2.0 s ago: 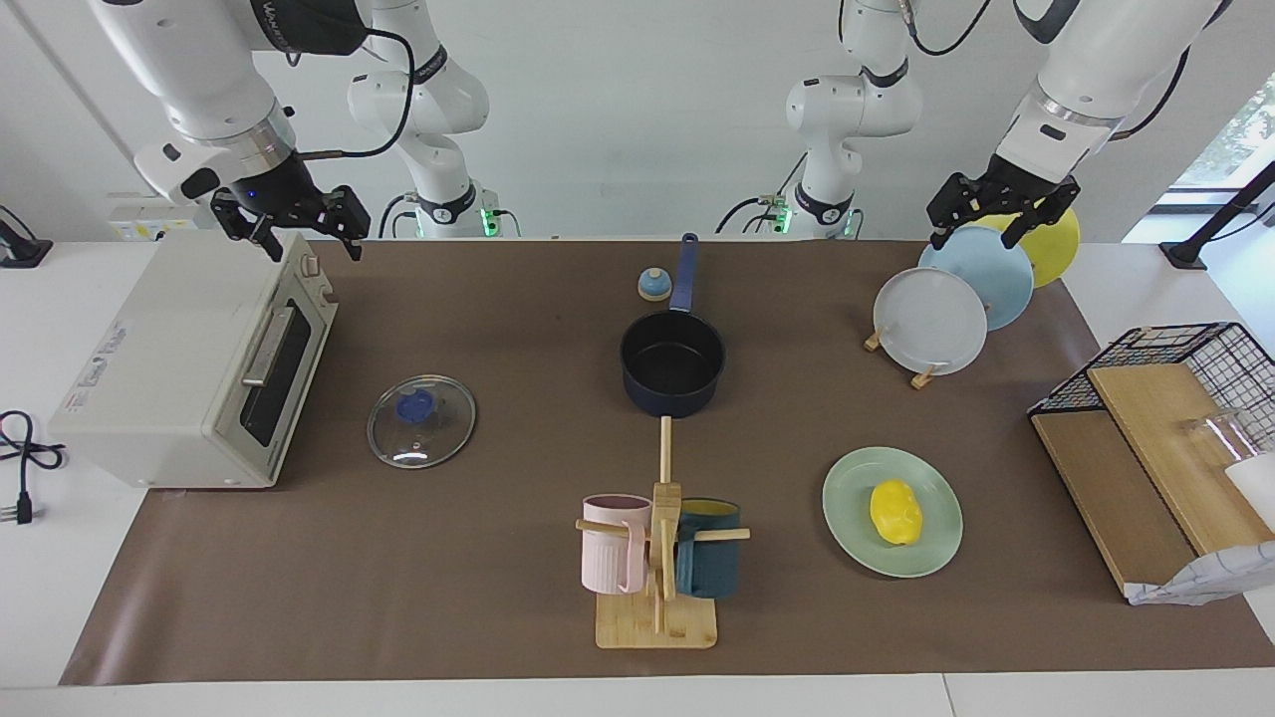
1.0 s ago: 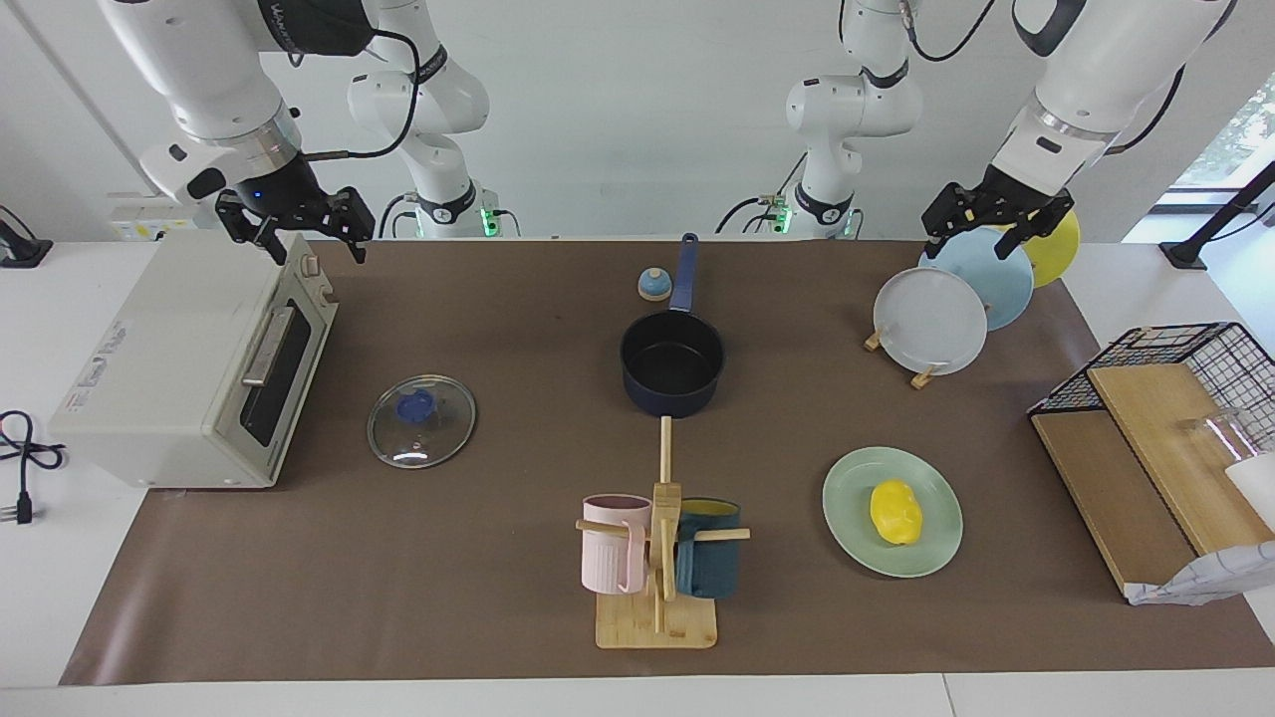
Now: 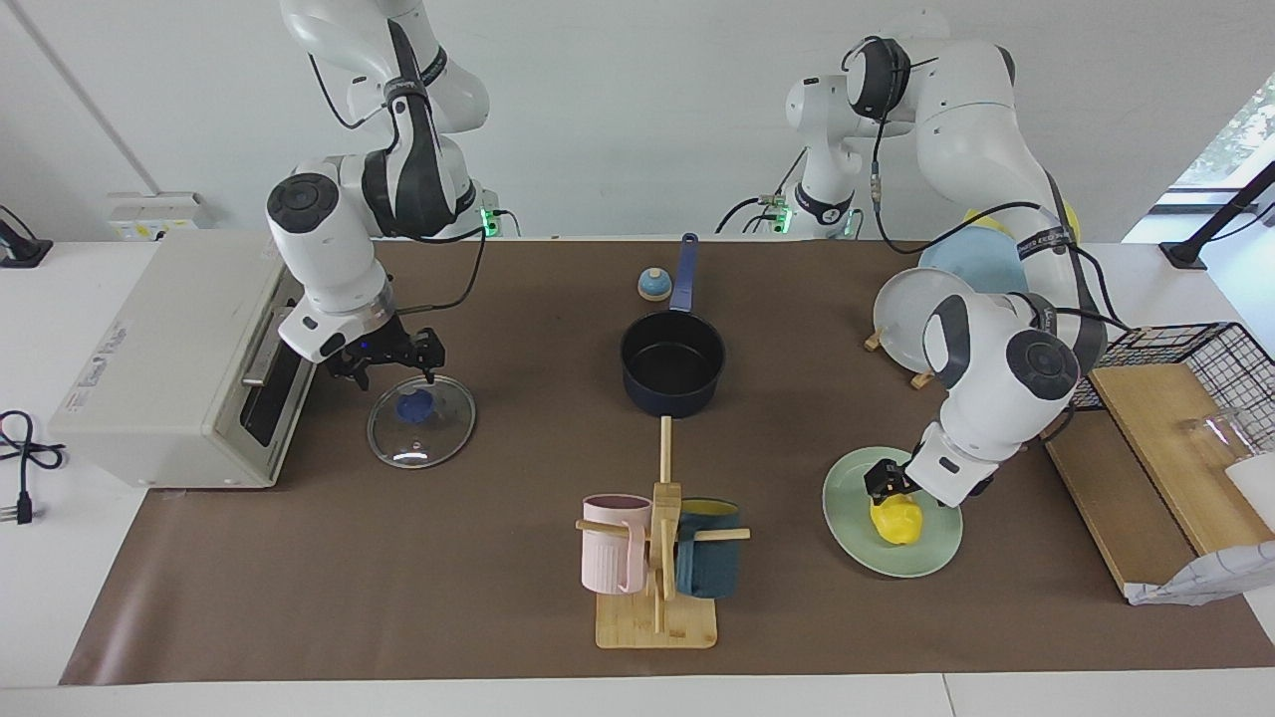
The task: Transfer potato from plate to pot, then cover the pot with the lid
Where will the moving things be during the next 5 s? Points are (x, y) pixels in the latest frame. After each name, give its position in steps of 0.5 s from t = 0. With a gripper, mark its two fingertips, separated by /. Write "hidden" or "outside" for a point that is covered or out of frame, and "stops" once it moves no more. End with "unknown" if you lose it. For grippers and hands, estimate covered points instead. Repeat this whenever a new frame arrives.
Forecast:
yellow potato: (896, 516) (898, 519) (895, 500) (882, 432) (814, 348) (716, 326) (676, 344) (676, 354) stops
glass lid with blue knob: (422, 420) (422, 420) (422, 420) (422, 420) (422, 420) (419, 418) (427, 406) (451, 396) (470, 387) (481, 384) (488, 381)
robot's left gripper: (879, 496)/(938, 495) (874, 507)/(933, 506) (877, 513)/(920, 513) (886, 496)/(927, 495) (791, 348)/(832, 343) (664, 327)/(701, 325) (653, 345)/(688, 342) (657, 357)/(691, 355) (651, 356)/(684, 355) (649, 356)/(690, 356) (653, 352)/(704, 351)
robot's right gripper: (367, 385)/(428, 379) (383, 401)/(440, 391) (385, 411)/(441, 399) (390, 417)/(444, 404) (399, 418)/(438, 409) (391, 415)/(431, 406) (401, 401)/(443, 389) (424, 391)/(467, 380) (450, 380)/(493, 371) (457, 376)/(501, 367) (460, 375)/(504, 367)

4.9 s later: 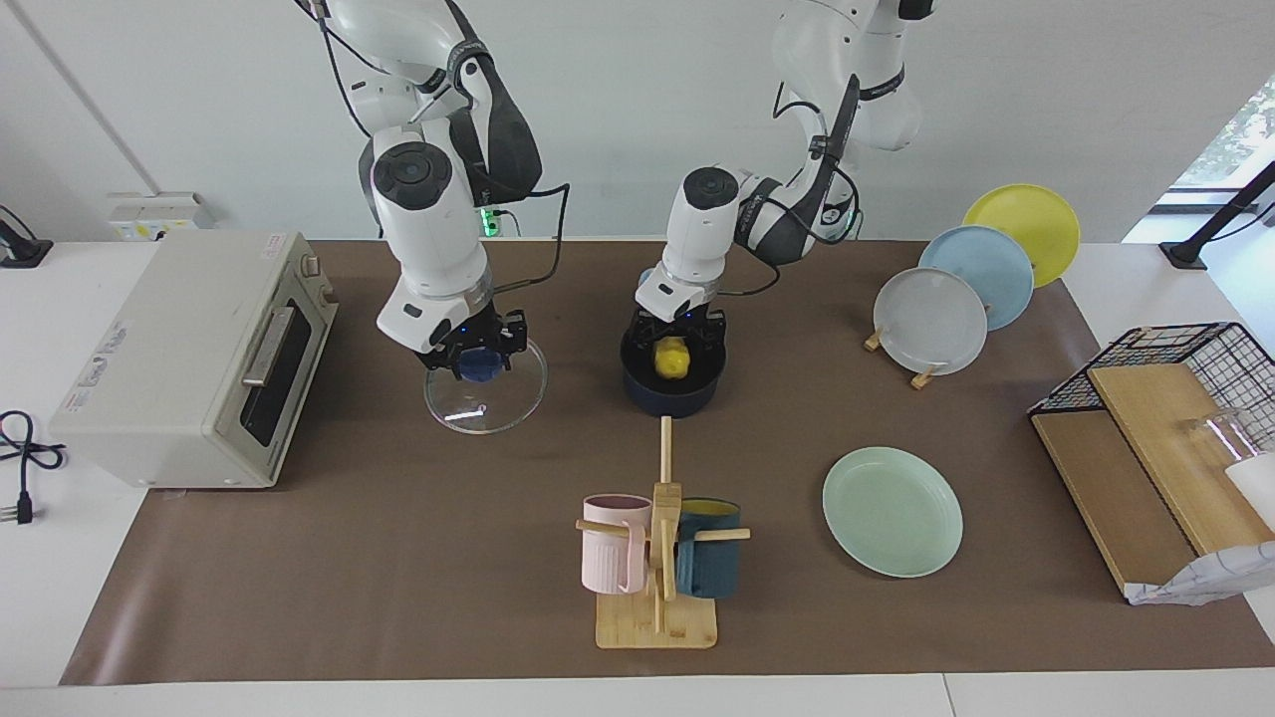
glass lid with blue knob: (486, 382) (495, 378) (635, 323) (667, 333) (667, 343) stops
robot's left gripper: (646, 354)/(696, 354) (717, 332)/(775, 329) (869, 304)/(933, 304) (922, 290)/(987, 292) (938, 270)/(1006, 271) (933, 268)/(1000, 269) stops
robot's right gripper: (460, 375)/(504, 367) (482, 367)/(525, 360) (613, 312)/(655, 311) (656, 327)/(695, 323) (652, 337)/(690, 333) (648, 338)/(685, 335) (655, 335)/(692, 332) (652, 341)/(689, 337) (655, 345)/(692, 341) stops

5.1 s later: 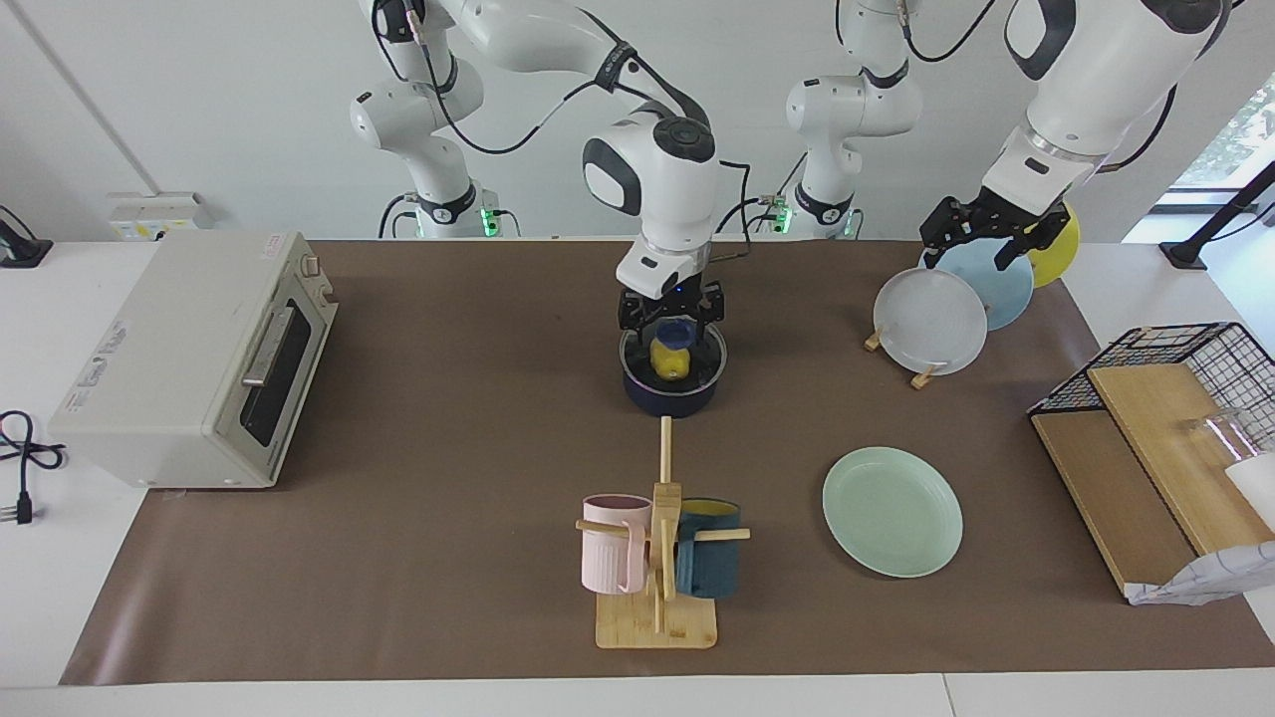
robot's right gripper: (640, 343)/(696, 338) (549, 316)/(614, 314) (387, 277)/(460, 276) (270, 250)/(346, 249) (259, 249)/(334, 248) (258, 247)/(334, 246) (256, 247)/(331, 246) (260, 247)/(336, 246) (259, 249)/(332, 248) (268, 250)/(342, 247) (271, 250)/(345, 247)

